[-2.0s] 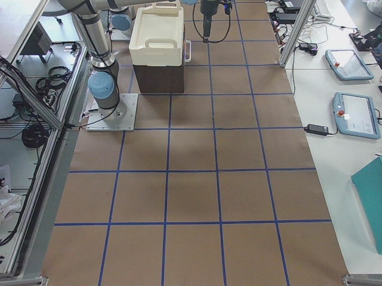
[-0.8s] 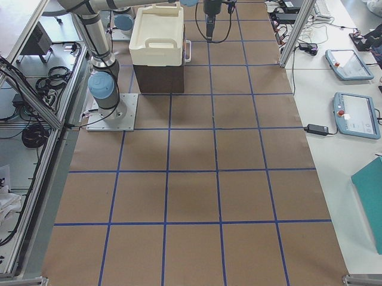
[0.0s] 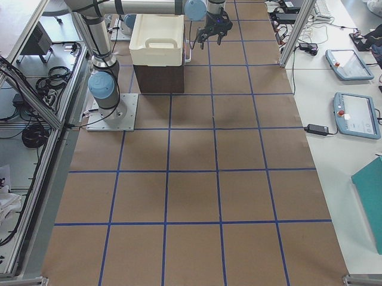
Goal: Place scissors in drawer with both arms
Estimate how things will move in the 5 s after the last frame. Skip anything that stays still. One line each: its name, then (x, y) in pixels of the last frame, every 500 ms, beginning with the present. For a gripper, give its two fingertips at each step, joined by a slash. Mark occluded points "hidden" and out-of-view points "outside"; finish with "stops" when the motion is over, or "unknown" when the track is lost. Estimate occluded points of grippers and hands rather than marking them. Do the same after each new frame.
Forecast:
robot's left gripper: outside outside outside (221, 5)/(211, 4) (219, 9)/(210, 7) (219, 10)/(210, 8) (217, 10)/(211, 9) (216, 11)/(212, 10) (216, 9)/(213, 8) (217, 5)/(213, 5) (218, 2)/(214, 2)
robot's right gripper: (218, 44)/(202, 49) (218, 46)/(202, 47) (212, 48)/(197, 47) (209, 49)/(195, 47) (205, 50)/(191, 47) (204, 52)/(190, 48) (202, 55)/(189, 50) (201, 56)/(188, 51) (201, 57)/(187, 52) stops

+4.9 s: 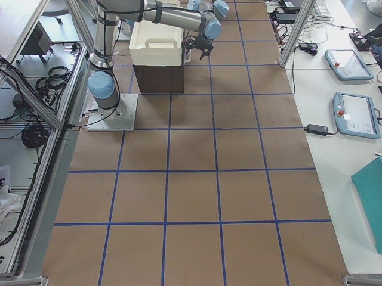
wooden drawer with white handle: (169, 54) (173, 54) (176, 54) (179, 54) (183, 54) (187, 55) (191, 55) (194, 55) (196, 55) (198, 56) (200, 56)
robot's left gripper: (218, 3)/(214, 3) outside outside outside outside stops
robot's right gripper: (200, 60)/(187, 55) (203, 59)/(190, 55) (208, 58)/(194, 55) (212, 56)/(198, 55) (217, 56)/(204, 56) (221, 56)/(207, 55) (225, 55)/(212, 55) (228, 55)/(215, 56) (231, 56)/(218, 57) (235, 55)/(221, 57) (236, 52)/(221, 53)

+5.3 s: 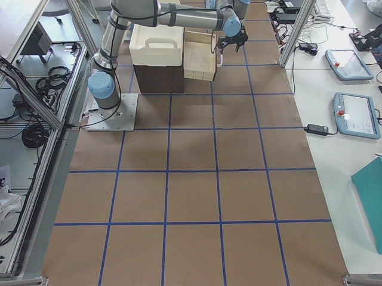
orange-handled scissors: hidden hidden hidden (205, 25) (203, 32) (202, 39) (200, 45) (198, 47) (197, 48) stops
robot's left gripper: outside (207, 3)/(201, 3) (206, 18)/(200, 18) (207, 27)/(202, 27) (205, 35)/(200, 35) (205, 40)/(199, 40) (204, 45)/(198, 45) (202, 47)/(197, 47) (201, 48)/(196, 48) (200, 49)/(194, 49) (202, 49)/(191, 48)
robot's right gripper: (233, 45)/(219, 47) (237, 41)/(225, 48) (234, 40)/(229, 50) (229, 35)/(227, 46) (227, 34)/(228, 44) (227, 33)/(228, 44) (227, 33)/(228, 44) (226, 32)/(227, 43) (226, 30)/(227, 41) (220, 29)/(221, 41) (215, 32)/(215, 44)

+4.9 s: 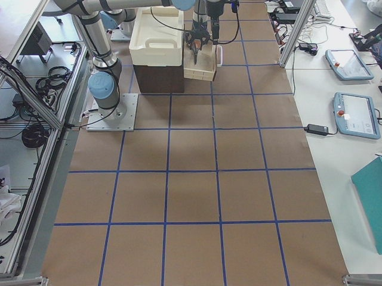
robot's left gripper: (201, 49)/(192, 49) (206, 42)/(194, 42) (214, 15)/(201, 17) outside outside outside stops

